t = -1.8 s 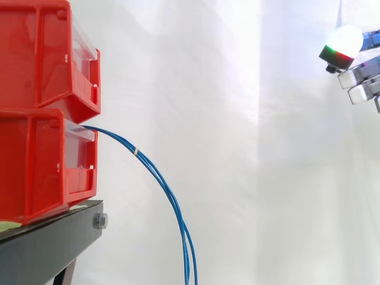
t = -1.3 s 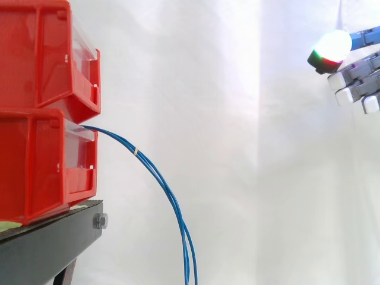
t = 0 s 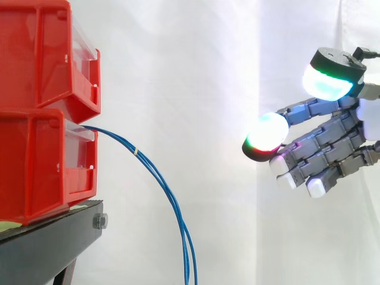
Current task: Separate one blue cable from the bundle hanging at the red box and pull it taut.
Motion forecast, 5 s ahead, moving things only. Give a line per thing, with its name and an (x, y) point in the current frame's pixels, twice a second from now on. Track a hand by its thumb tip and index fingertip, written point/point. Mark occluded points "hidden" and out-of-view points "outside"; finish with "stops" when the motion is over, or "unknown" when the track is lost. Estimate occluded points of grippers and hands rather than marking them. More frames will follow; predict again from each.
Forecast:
five-fingered robot hand: (322, 84)/(264, 135) (302, 104)/(245, 157) (281, 125)/(226, 179) (261, 143)/(205, 197) (244, 143)/(184, 198) (233, 150)/(167, 210) (224, 154)/(154, 216) (217, 146)/(141, 207) (215, 145)/(140, 204) (214, 146)/(143, 203) (214, 147)/(145, 201)

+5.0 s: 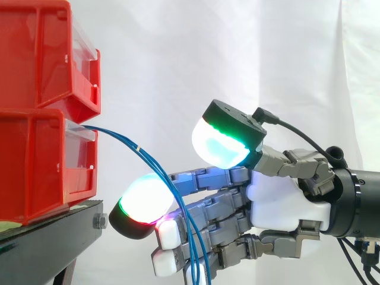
blue cable with tape marker: (172, 186) (185, 180) (196, 175) (194, 176) (193, 177) (195, 171) (200, 160) (204, 160) (209, 164) (214, 167) (215, 166)
blue cable: (173, 189) (186, 183) (196, 178) (194, 178) (192, 179) (199, 174) (212, 167) (215, 166) (216, 168) (217, 170) (222, 171)
blue cable: (173, 185) (187, 180) (197, 175) (195, 176) (193, 176) (197, 172) (204, 164) (207, 163) (211, 165) (214, 167) (217, 167)
five-fingered robot hand: (214, 147)/(145, 201) (215, 144)/(159, 193) (215, 142)/(170, 187) (211, 145)/(171, 190) (206, 149)/(171, 192) (203, 152)/(173, 183) (205, 144)/(176, 168) (209, 143)/(183, 169) (214, 143)/(190, 175) (220, 144)/(197, 181) (213, 146)/(199, 181)

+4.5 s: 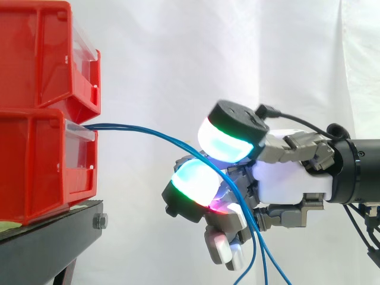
blue cable: (217, 170) (222, 171) (221, 173) (217, 176) (216, 176) (216, 175) (186, 182) (164, 188) (161, 188) stops
five-fingered robot hand: (220, 144)/(197, 181) (213, 146)/(199, 181) (217, 153)/(200, 181) (228, 163)/(200, 180) (232, 162)/(200, 179) (227, 159)/(198, 176) (232, 169)/(193, 176) (222, 155)/(189, 176) (209, 140)/(188, 177) (213, 147)/(191, 177) (215, 143)/(195, 177)

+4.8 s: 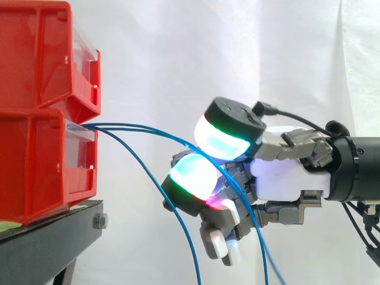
blue cable with tape marker: (214, 163) (218, 164) (220, 163) (215, 161) (213, 161) (210, 164) (207, 167) (207, 168) (213, 173) (218, 171) (221, 169)
blue cable: (216, 165) (222, 169) (227, 169) (222, 168) (218, 170) (200, 178) (153, 187) stops
five-fingered robot hand: (217, 142)/(194, 175) (210, 145)/(197, 179) (211, 147)/(199, 178) (211, 148)/(198, 178) (212, 152)/(197, 178) (220, 167)/(195, 183) (230, 181)/(193, 184) (212, 148)/(193, 184) (205, 147)/(194, 185) (208, 150)/(195, 179) (212, 147)/(199, 177)

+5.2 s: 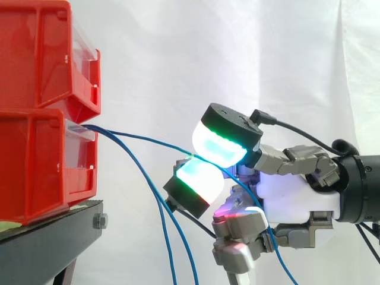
blue cable with tape marker: (222, 170) (223, 171) (218, 172) (217, 175) (217, 183) (216, 199) (215, 202) stops
blue cable: (152, 187) (151, 187) (149, 187) (148, 188) (146, 188) (144, 188) (142, 188) (138, 190) (134, 191) stops
five-fingered robot hand: (214, 148)/(201, 179) (215, 149)/(202, 180) (216, 154)/(203, 184) (216, 158)/(203, 188) (219, 167)/(206, 197) (224, 185)/(211, 217) (223, 188)/(212, 221) (221, 187)/(209, 223) (220, 187)/(207, 224) stops

